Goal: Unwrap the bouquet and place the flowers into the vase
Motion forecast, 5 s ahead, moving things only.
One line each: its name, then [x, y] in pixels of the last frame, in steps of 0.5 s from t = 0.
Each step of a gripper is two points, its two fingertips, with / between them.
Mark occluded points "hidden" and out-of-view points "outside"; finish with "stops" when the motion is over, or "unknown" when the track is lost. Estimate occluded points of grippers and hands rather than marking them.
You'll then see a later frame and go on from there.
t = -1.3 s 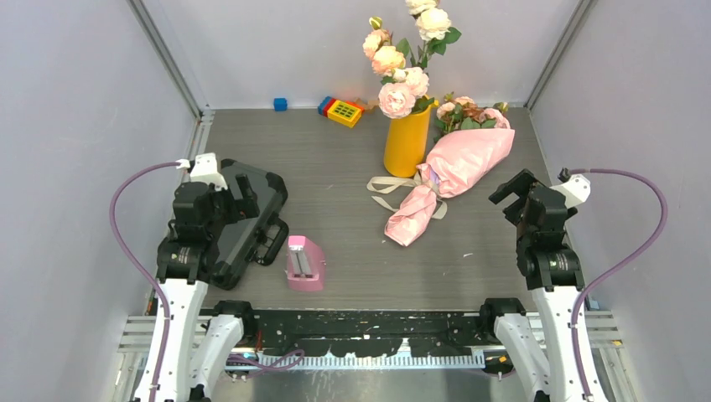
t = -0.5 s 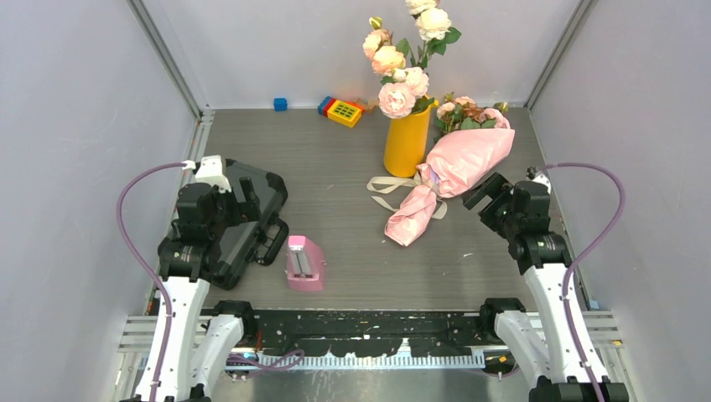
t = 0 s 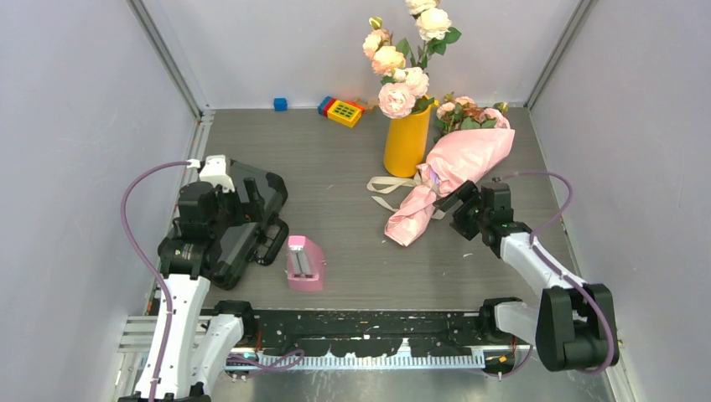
pink-wrapped flower bouquet: [455, 164] [455, 164] [455, 164] [455, 164] [463, 165] [483, 171] [492, 179] [487, 192] [484, 191] [489, 185] [500, 153]
cream ribbon: [407, 193] [406, 193] [405, 192] [405, 192] [414, 196] [438, 207] [454, 214] [448, 215] [447, 213] [452, 213] [450, 194]
robot's left gripper: [227, 201]/[263, 198] [231, 202]/[266, 200] [233, 202]/[268, 200] [235, 202]/[269, 201] [237, 204]/[271, 203] [243, 205]/[275, 203] [258, 221]/[288, 220] [260, 214]/[290, 217] [262, 216]/[290, 219] [284, 219]/[309, 224] [354, 226]/[377, 240]
robot's right gripper: [436, 204]/[451, 222] [426, 191]/[440, 208] [425, 179]/[439, 197] [425, 181]/[434, 193] [438, 193]/[438, 193] [467, 196]/[469, 197] [470, 218]/[472, 220] [460, 214]/[472, 220] [455, 216]/[469, 224] [465, 212]/[467, 213] [469, 187]/[471, 189]

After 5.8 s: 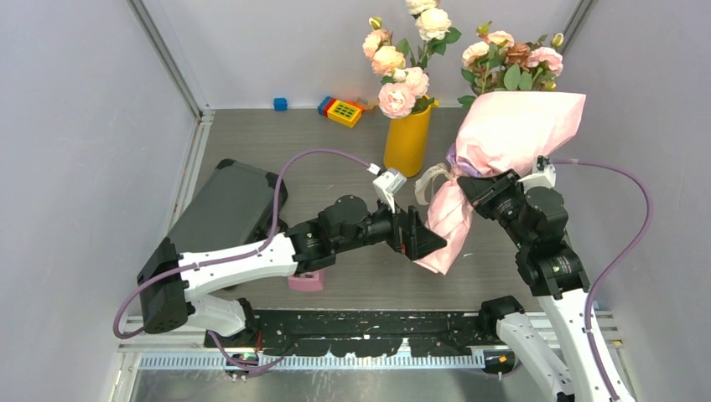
pink-wrapped flower bouquet: [507, 129] [503, 122] [502, 115] [492, 125] [493, 131] [501, 134] [503, 149] [484, 177] [487, 192] [489, 204] [489, 205]
cream ribbon: [439, 180] [434, 177] [434, 176] [432, 177] [427, 175] [421, 171] [421, 171] [420, 188] [422, 202] [426, 213] [432, 217]
robot's left gripper: [424, 224]/[446, 240] [433, 225]/[454, 239] [446, 230]/[455, 235] [442, 230]/[445, 232] [419, 218]/[422, 220] [409, 209]/[412, 212] [404, 203]/[405, 205] [404, 212]/[405, 215] [412, 232]/[414, 236] [409, 242]/[426, 265] [409, 249]/[430, 269]
robot's right gripper: [461, 179]/[463, 180] [451, 180]/[453, 181] [454, 180]/[455, 180] [456, 182]/[468, 186] [488, 181]/[509, 196] [479, 174]/[496, 195] [460, 167]/[474, 188] [459, 187]/[475, 206] [481, 195]/[498, 217] [486, 199]/[504, 222] [470, 203]/[492, 224]

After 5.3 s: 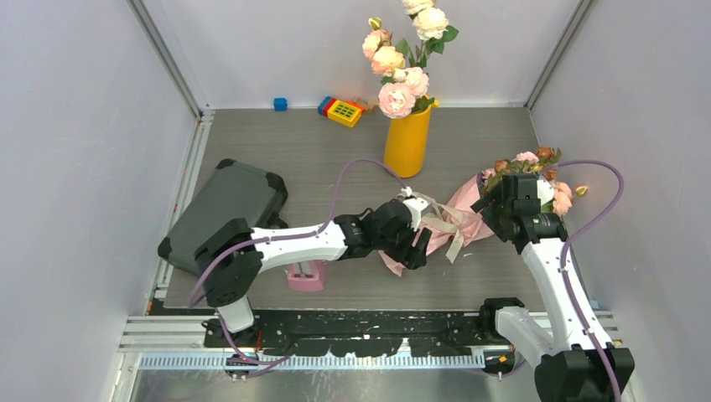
pink-wrapped flower bouquet: [489, 205] [489, 205] [489, 205] [486, 195] [482, 183] [478, 178] stops
cream ribbon: [435, 219] [435, 221] [436, 225] [436, 217] [436, 207] [431, 203] stops
robot's left gripper: [409, 250]/[426, 262] [417, 258]/[428, 266] [420, 263]/[429, 270] [421, 249]/[431, 254] [413, 238]/[431, 250] [376, 220]/[400, 232] [314, 191]/[339, 196] [300, 190]/[327, 196] stops
robot's right gripper: [476, 208]/[492, 225] [481, 224]/[490, 235] [478, 228]/[483, 235] [471, 210]/[475, 215] [469, 198]/[476, 206] [472, 185]/[486, 200] [421, 193]/[437, 196] [408, 191]/[421, 190] [411, 193]/[419, 193] [415, 192]/[415, 192] [436, 194]/[436, 194]

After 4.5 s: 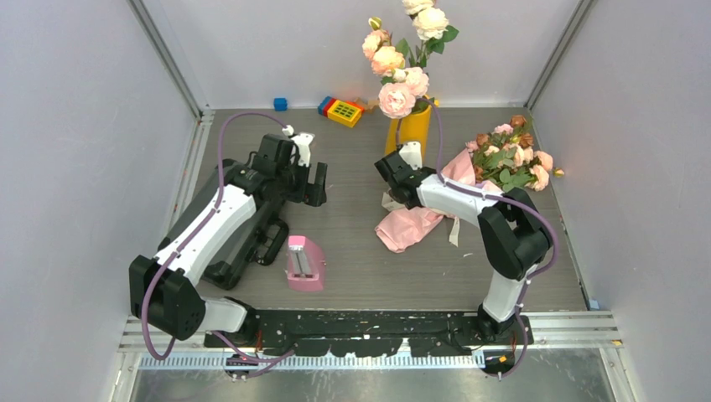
robot's right gripper: [415, 192]/[415, 192] [433, 192]/[433, 192] [455, 231]/[455, 231] [460, 241]/[461, 242] [474, 211]/[474, 211] [482, 187]/[482, 187] [478, 178]/[478, 178] [479, 172]/[495, 187] [496, 182]/[516, 203] [483, 216]/[494, 239] [482, 211]/[487, 232]

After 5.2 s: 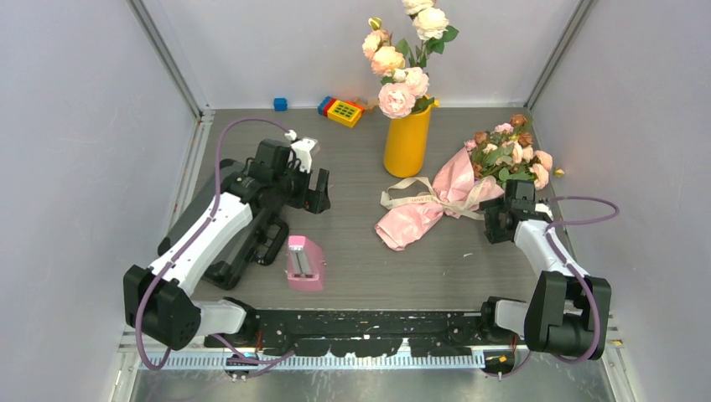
robot's left gripper: [303, 195]/[330, 204] [304, 196]/[330, 205] [308, 197]/[332, 207] [349, 208]/[367, 224] [386, 201]/[399, 213] [393, 196]/[405, 208] [398, 198]/[405, 206] [402, 203]/[403, 204] [401, 202]/[401, 202] [396, 200]/[397, 200] [389, 197]/[390, 198]
robot's right gripper: [482, 211]/[487, 231] [481, 213]/[484, 227] [480, 220]/[480, 220] [483, 218]/[483, 218] [485, 217]/[485, 217] [486, 216]/[486, 216] [486, 214]/[486, 214] [486, 215]/[486, 215] [488, 214]/[488, 214] [492, 215]/[492, 215] [496, 219]/[496, 219]

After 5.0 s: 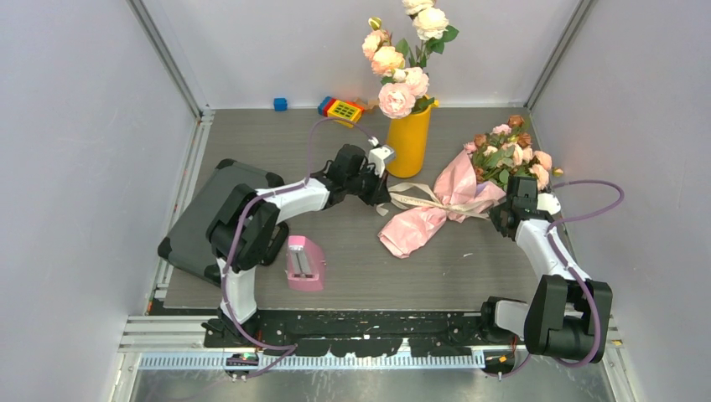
pink-wrapped flower bouquet: [475, 182] [475, 182] [475, 182] [475, 182] [475, 181] [474, 181] [473, 181] [472, 181] [467, 181] [463, 180] [459, 180]
cream ribbon: [432, 202] [431, 203] [430, 203] [429, 203] [428, 202] [428, 201] [428, 201] [427, 200] [423, 198] [419, 195] [414, 194]
robot's left gripper: [389, 197]/[390, 198] [379, 199]/[380, 200] [368, 193]/[368, 193] [357, 188]/[358, 189] [345, 183]/[346, 183] [334, 182]/[335, 182] [325, 172]/[326, 172] [312, 169]/[312, 169] [300, 165]/[301, 165] [292, 163]/[292, 163] [281, 154]/[281, 154]
robot's right gripper: [495, 219]/[495, 219] [504, 222]/[504, 222] [512, 226]/[512, 226] [521, 229]/[521, 229] [529, 233]/[529, 233] [538, 239]/[538, 239] [546, 245]/[546, 245] [553, 249]/[553, 249] [555, 251]/[555, 251] [558, 253]/[558, 253] [560, 255]/[560, 255]

